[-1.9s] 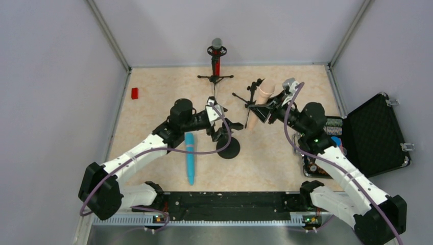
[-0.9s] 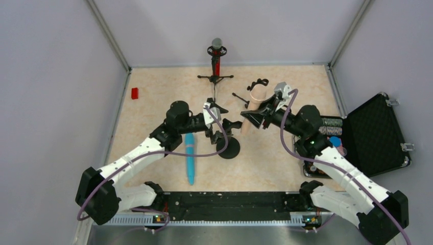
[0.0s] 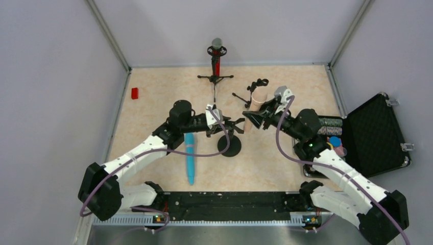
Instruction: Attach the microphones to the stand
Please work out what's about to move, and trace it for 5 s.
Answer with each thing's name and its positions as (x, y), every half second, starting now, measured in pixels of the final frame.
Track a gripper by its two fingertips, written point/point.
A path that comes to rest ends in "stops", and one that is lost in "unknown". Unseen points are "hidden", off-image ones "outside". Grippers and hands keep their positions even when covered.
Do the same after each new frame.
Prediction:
beige microphone: (255, 107) (246, 106) (240, 105) stops
robot's left gripper: (231, 122)/(232, 125) (230, 119)/(232, 127) (230, 118)/(232, 126) (229, 115)/(233, 131) (227, 111)/(232, 131) (219, 103)/(227, 122) (214, 119)/(223, 136) (226, 124)/(232, 141) (232, 121)/(237, 135) (234, 122)/(237, 131) (236, 125)/(237, 129)
robot's right gripper: (244, 111)/(248, 106) (234, 113)/(238, 107) (230, 111)/(234, 106) (229, 111)/(233, 106) (226, 117)/(235, 105) (229, 123)/(242, 105) (235, 130)/(247, 113) (241, 135)/(252, 120) (241, 137)/(251, 121) (241, 138)/(250, 123) (241, 145)/(251, 132)

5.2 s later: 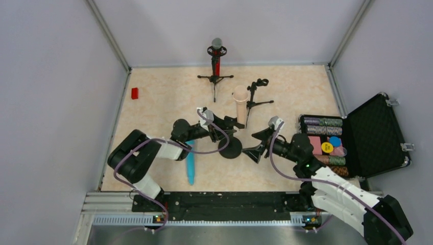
beige microphone: (241, 103) (247, 101) (251, 99) (253, 96) (250, 91) (247, 86) (236, 76) (217, 62) (190, 44) (170, 33) (156, 29)
black round-base microphone stand: (231, 139) (236, 138) (239, 138) (241, 137) (239, 135) (237, 133) (230, 127) (219, 120) (200, 99) (183, 87) (170, 84)
robot's left gripper: (236, 125)/(237, 129) (241, 122)/(242, 127) (248, 124)/(249, 129) (247, 121)/(248, 126) (243, 116)/(245, 122) (240, 113)/(243, 118) (235, 107)/(237, 111) (217, 94)/(220, 97) (195, 75)/(199, 77) (175, 61)/(180, 62) (161, 61)/(165, 61)
robot's right gripper: (242, 149)/(251, 135) (237, 148)/(246, 133) (234, 143)/(242, 131) (234, 142)/(243, 132) (233, 144)/(243, 134) (234, 146)/(245, 134) stops

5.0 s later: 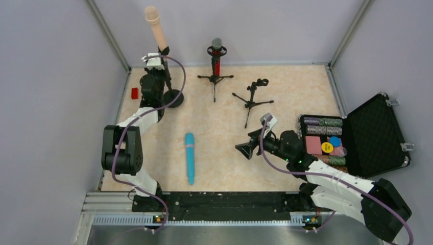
beige microphone: (156, 29) (156, 32) (153, 37) stops
robot's left gripper: (161, 61)/(166, 61) (160, 64)/(164, 63) (159, 67)/(163, 66) (153, 71)/(170, 70) (150, 81)/(169, 77) (164, 96)/(180, 93) (179, 111)/(193, 109) (201, 111)/(215, 115) (220, 100)/(234, 110) (240, 77)/(252, 91) (253, 76)/(263, 89)
robot's right gripper: (236, 145)/(247, 134) (236, 145)/(248, 134) (236, 146)/(248, 134) (236, 146)/(247, 135) (235, 146)/(247, 135) (235, 146)/(246, 136) (242, 136)/(253, 132) (256, 135)/(265, 137) (257, 135)/(266, 138) stops

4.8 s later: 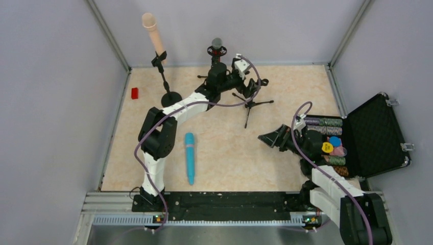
black tripod microphone stand: (252, 100) (252, 100) (247, 104) (237, 115) (231, 119) (227, 122) stops
robot's left gripper: (249, 73)/(260, 87) (255, 82)/(261, 91) (251, 88)/(255, 94) (241, 102)/(245, 108) (231, 101)/(235, 108) (229, 105)/(231, 111) (226, 100)/(232, 117) (218, 95)/(228, 111) (187, 101)/(205, 105) (180, 131)/(198, 127) (180, 147)/(198, 142)

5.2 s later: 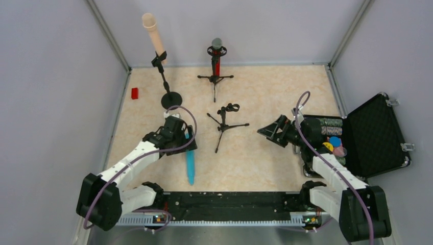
blue microphone: (190, 158) (190, 158) (190, 158) (190, 158) (191, 150) (194, 136) (205, 124) (217, 121) (221, 124) stops
robot's left gripper: (178, 151)/(196, 147) (178, 152)/(195, 148) (181, 147)/(197, 145) (184, 145)/(194, 144) (186, 141)/(195, 140) (188, 123)/(198, 123) (203, 103)/(211, 106) (223, 102)/(226, 105) (224, 105)/(227, 108) stops
robot's right gripper: (258, 130)/(267, 136) (257, 124)/(266, 131) (258, 122)/(267, 128) (257, 121)/(268, 127) (256, 116)/(268, 122) (257, 112)/(269, 117) (254, 106)/(264, 104) (233, 116)/(237, 106) (220, 119)/(221, 111) (216, 122)/(217, 116) (215, 122)/(215, 119)

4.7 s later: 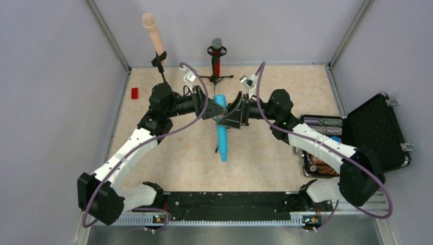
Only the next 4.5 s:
black tripod microphone stand: (225, 123) (225, 123) (225, 123) (225, 123) (225, 123) (225, 123) (225, 123) (226, 128) (227, 140) (227, 144)
blue microphone: (222, 127) (221, 125) (225, 121) (243, 112) (257, 108) (256, 109) (256, 109) (258, 105) stops
robot's left gripper: (225, 107)/(227, 110) (224, 106)/(227, 109) (216, 102)/(225, 106) (203, 98)/(216, 106) (208, 101)/(219, 115) (223, 100)/(227, 114) (228, 109)/(229, 116) (228, 114)/(229, 121) (229, 129)/(231, 136) (227, 127)/(231, 142)
robot's right gripper: (216, 123)/(216, 117) (214, 122)/(215, 119) (216, 119)/(217, 116) (241, 106)/(244, 104) (252, 103)/(256, 101) (251, 104)/(256, 102) (251, 104)/(256, 102) (252, 100)/(256, 98) stops

